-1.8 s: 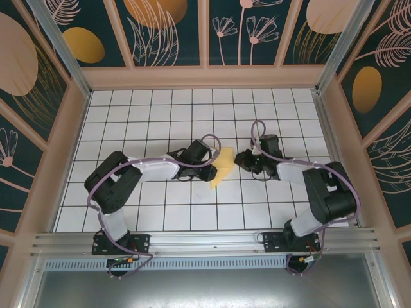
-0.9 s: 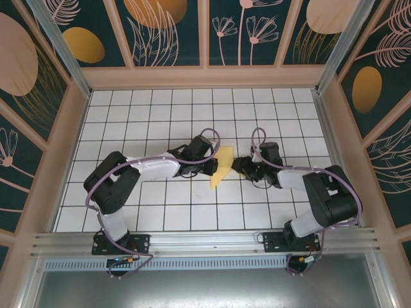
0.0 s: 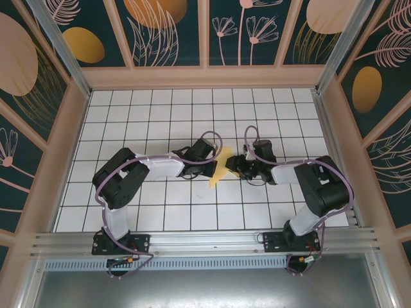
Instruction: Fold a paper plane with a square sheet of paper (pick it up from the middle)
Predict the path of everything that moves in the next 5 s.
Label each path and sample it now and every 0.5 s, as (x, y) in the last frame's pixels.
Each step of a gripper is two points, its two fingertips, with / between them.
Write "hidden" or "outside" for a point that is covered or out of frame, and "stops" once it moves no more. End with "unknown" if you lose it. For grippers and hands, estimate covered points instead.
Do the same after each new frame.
yellow folded paper: (222, 164) (222, 164) (222, 164) (222, 164) (221, 164) (220, 162) (216, 157) (221, 161) (223, 160) stops
robot's left gripper: (212, 168)/(213, 168) (212, 168)/(212, 169) (212, 168)/(212, 169) (212, 168)/(212, 169) (211, 168)/(212, 168) (207, 162)/(210, 163) (200, 164)/(207, 165) (198, 166)/(207, 169) (206, 170)/(216, 173) stops
robot's right gripper: (225, 165)/(230, 169) (227, 162)/(231, 168) (227, 163)/(231, 168) (227, 164)/(231, 169) (223, 160)/(227, 164) (219, 166)/(220, 166) (216, 162)/(216, 162) (217, 162)/(220, 167) (220, 160)/(223, 163) (218, 159)/(221, 161) (218, 157)/(220, 160)

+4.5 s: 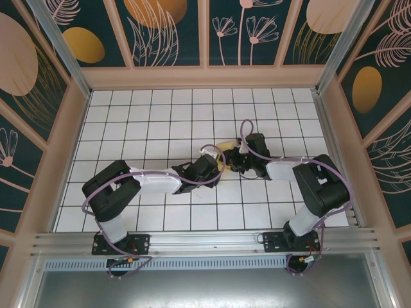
yellow folded paper: (223, 158) (223, 158) (222, 158) (222, 163) (225, 169) (227, 169) stops
robot's left gripper: (205, 170)/(216, 174) (206, 171)/(213, 173) (209, 172)/(210, 172) (210, 175)/(210, 175) (213, 179)/(214, 179) (216, 180)/(216, 180) stops
robot's right gripper: (218, 159)/(221, 161) (218, 157)/(220, 160) (218, 158)/(221, 160) (232, 148)/(238, 152) (226, 164)/(228, 164) (223, 166)/(224, 166) (224, 167)/(224, 167) (231, 164)/(231, 164) (233, 170)/(233, 170) (233, 170)/(234, 170) (228, 166)/(228, 166)

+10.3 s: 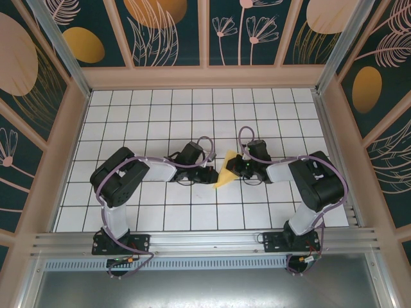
robot's left gripper: (217, 180)/(219, 180) (218, 182)/(218, 182) (216, 185)/(217, 185) (215, 186)/(216, 186) (215, 187)/(215, 187) (210, 183)/(211, 183) (223, 179)/(224, 179) (221, 186)/(222, 186) (216, 191)/(218, 191) (214, 186)/(216, 186) (224, 176)/(226, 176)

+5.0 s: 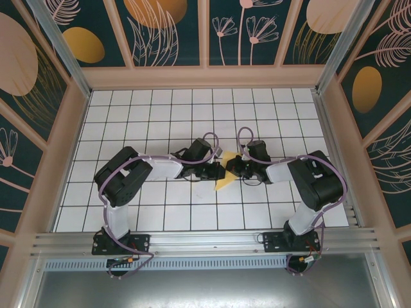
robot's right gripper: (226, 167)/(226, 167) (226, 167)/(226, 167) (226, 167)/(226, 167) (226, 167)/(226, 167) (224, 166)/(225, 166) (223, 170)/(223, 170) (229, 163)/(229, 163) (237, 156)/(237, 156) (249, 145)/(249, 146) (228, 160)/(228, 160) (229, 161)/(229, 161)

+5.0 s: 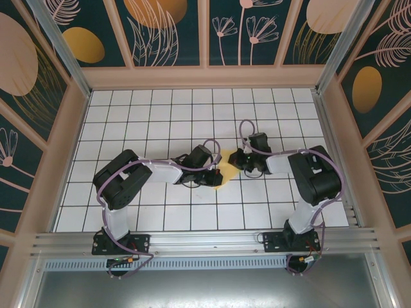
robot's left gripper: (221, 182)/(221, 182) (220, 182)/(221, 182) (220, 182)/(221, 182) (220, 182)/(220, 182) (222, 172)/(222, 172) (223, 175)/(224, 174) (218, 182)/(219, 182) (214, 188)/(216, 188) (211, 187)/(212, 187) (222, 172)/(223, 172) (219, 175)/(219, 175)
robot's right gripper: (229, 161)/(229, 161) (240, 149)/(240, 149) (238, 144)/(238, 144) (227, 164)/(227, 164) stops

